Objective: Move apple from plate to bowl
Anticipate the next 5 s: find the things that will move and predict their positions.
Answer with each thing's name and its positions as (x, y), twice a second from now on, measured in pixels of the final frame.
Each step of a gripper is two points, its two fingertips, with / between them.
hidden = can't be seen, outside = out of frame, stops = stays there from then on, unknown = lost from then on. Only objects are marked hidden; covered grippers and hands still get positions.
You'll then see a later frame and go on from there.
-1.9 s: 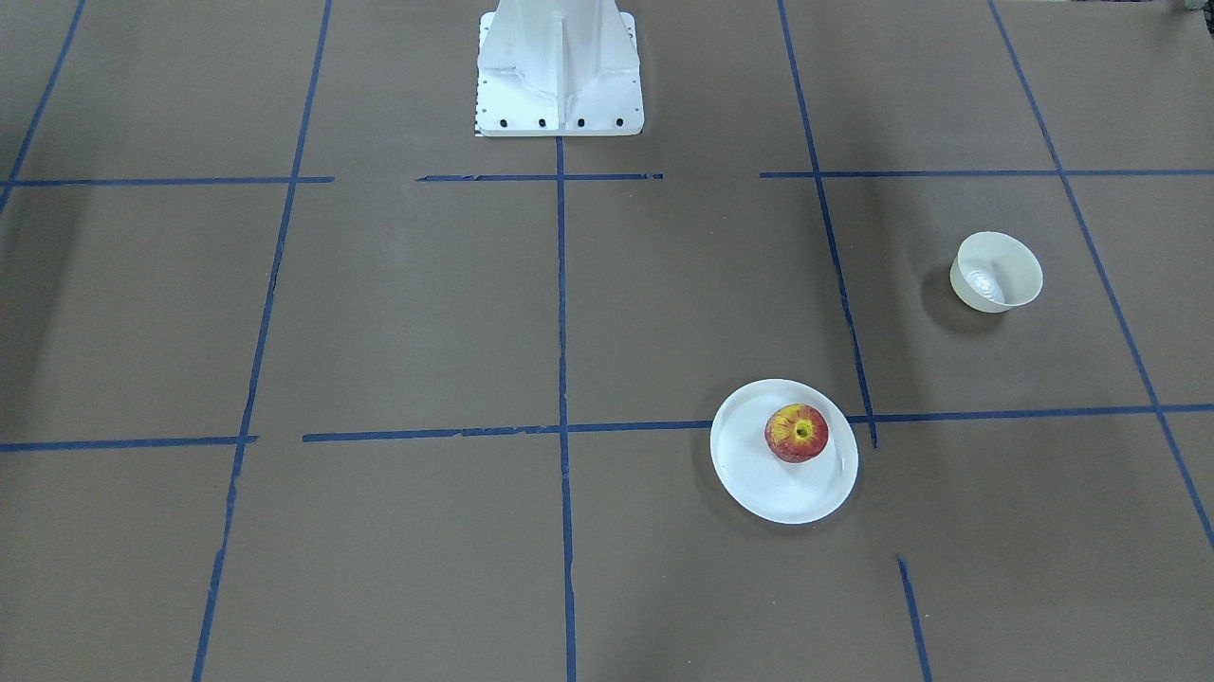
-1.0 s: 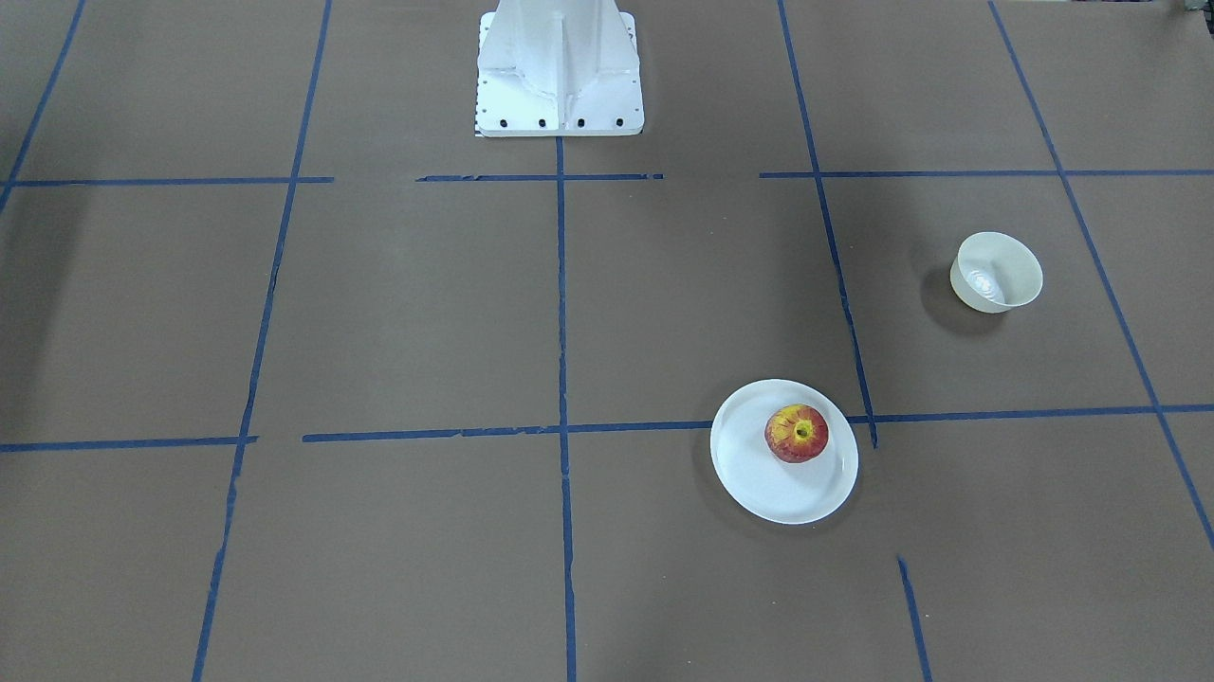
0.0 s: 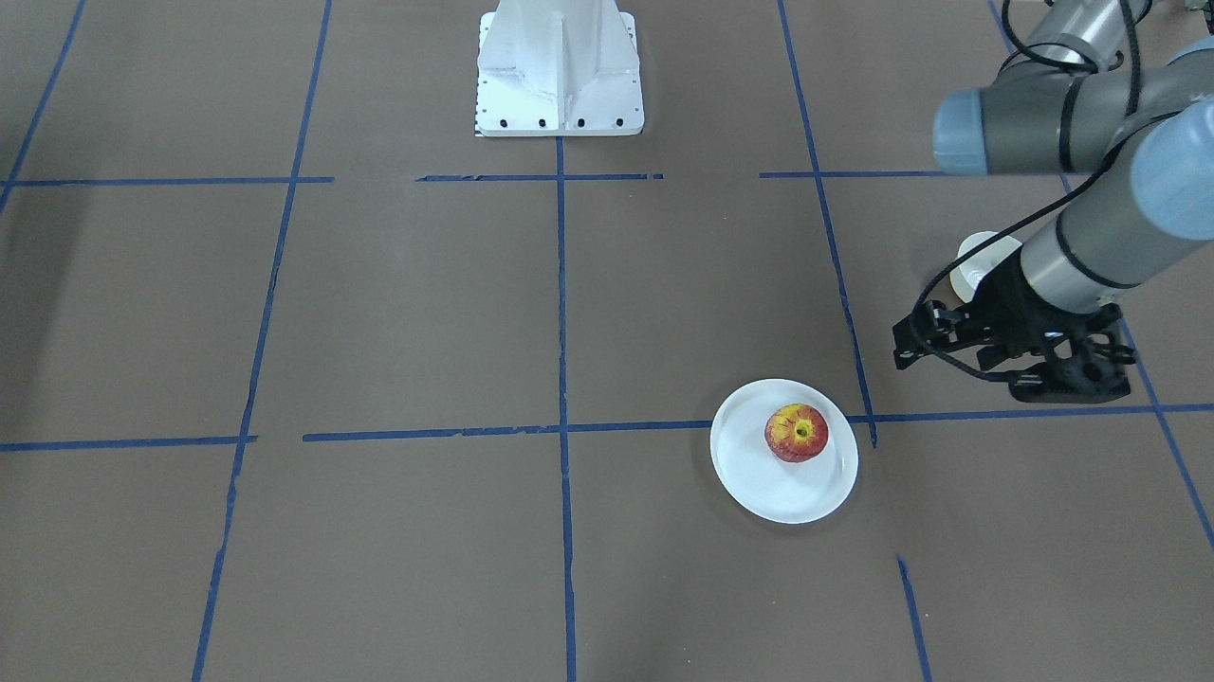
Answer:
red and yellow apple: (797, 434) (797, 434) (797, 434) (797, 434) (797, 434) (797, 434) (806, 428) (841, 406) (918, 341) (998, 273) (1025, 257)
robot's left gripper: (979, 364)/(902, 361) (879, 394)/(805, 396) (845, 423)/(775, 427) (836, 433)/(768, 437) (831, 438)/(764, 442) (826, 437)/(760, 441) (819, 437)/(769, 438) (856, 415)/(800, 416) (924, 327)/(867, 325) (1022, 273)/(968, 271) (1051, 266)/(1001, 265)

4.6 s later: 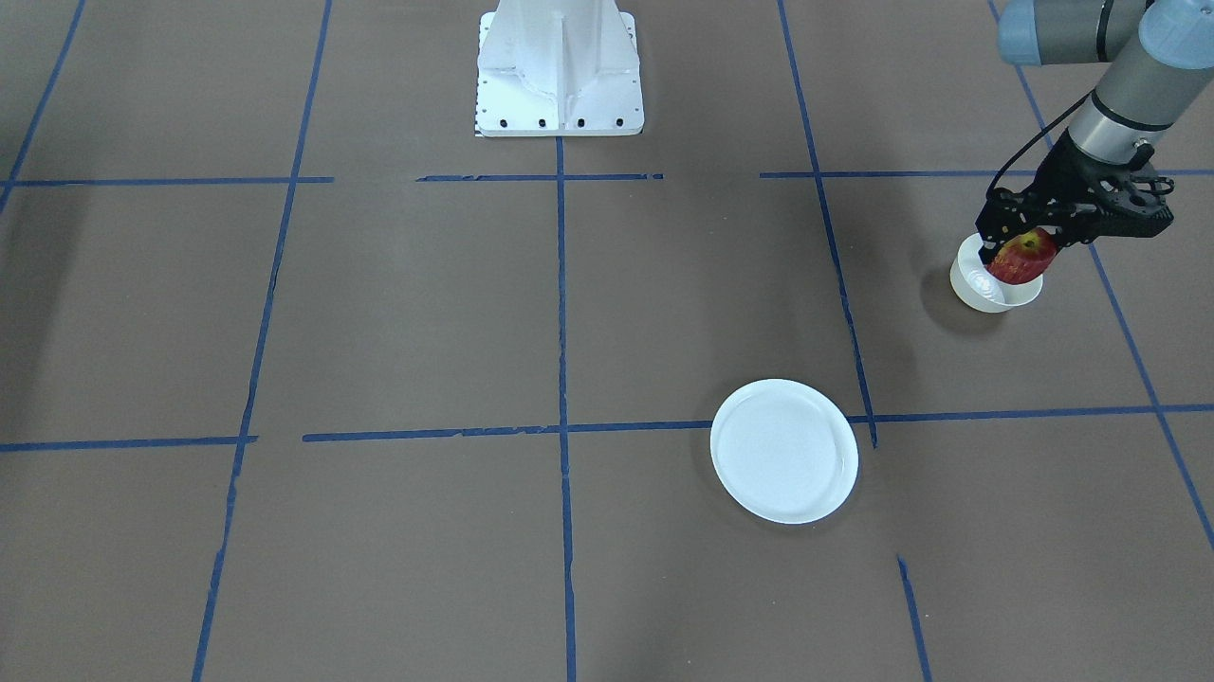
red and yellow apple: (1020, 254) (1027, 258) (1033, 263) (1019, 260) (1016, 272) (1013, 284) stops
robot's left gripper: (1037, 265)/(985, 263) (1052, 268)/(1003, 267) (1053, 271)/(1004, 271) (1037, 268)/(989, 268) (1043, 266)/(983, 265) (1033, 257)/(970, 251) (1130, 315)/(1044, 303) outside outside outside outside

